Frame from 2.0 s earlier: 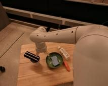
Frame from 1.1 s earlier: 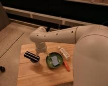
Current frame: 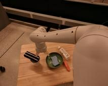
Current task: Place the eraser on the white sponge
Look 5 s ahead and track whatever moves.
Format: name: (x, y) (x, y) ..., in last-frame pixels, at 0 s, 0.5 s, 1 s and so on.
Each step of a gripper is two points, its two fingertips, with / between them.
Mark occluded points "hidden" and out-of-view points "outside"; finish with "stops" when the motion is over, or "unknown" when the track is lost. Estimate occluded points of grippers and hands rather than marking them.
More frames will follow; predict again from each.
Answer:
black eraser with white stripes: (32, 57) (32, 57) (32, 57) (32, 57) (32, 57) (32, 57) (32, 57) (32, 57) (32, 57) (32, 56) (34, 56)
robot's right gripper: (38, 57)/(48, 55) (38, 56)/(48, 54) (32, 54)/(41, 50) (24, 58)/(32, 51) (23, 58)/(31, 51) (23, 58)/(31, 51) (25, 59)/(32, 51) (27, 59)/(34, 52) (27, 59)/(33, 52) (28, 57)/(31, 53) (28, 55)/(28, 54)

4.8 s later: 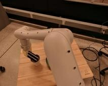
black eraser with white stripes: (32, 56) (37, 55) (42, 53) (43, 54) (44, 54) (49, 54) (53, 56) (56, 58) (56, 58) stops
robot's right gripper: (28, 55)/(29, 54) (29, 52)/(29, 52) (39, 48)/(39, 48) (45, 52)/(46, 52) (41, 49)/(41, 49) (49, 50)/(49, 50) (51, 51)/(51, 51) (56, 54)/(57, 54) (57, 54)/(57, 54) (52, 54)/(53, 54) (51, 56)/(57, 55)

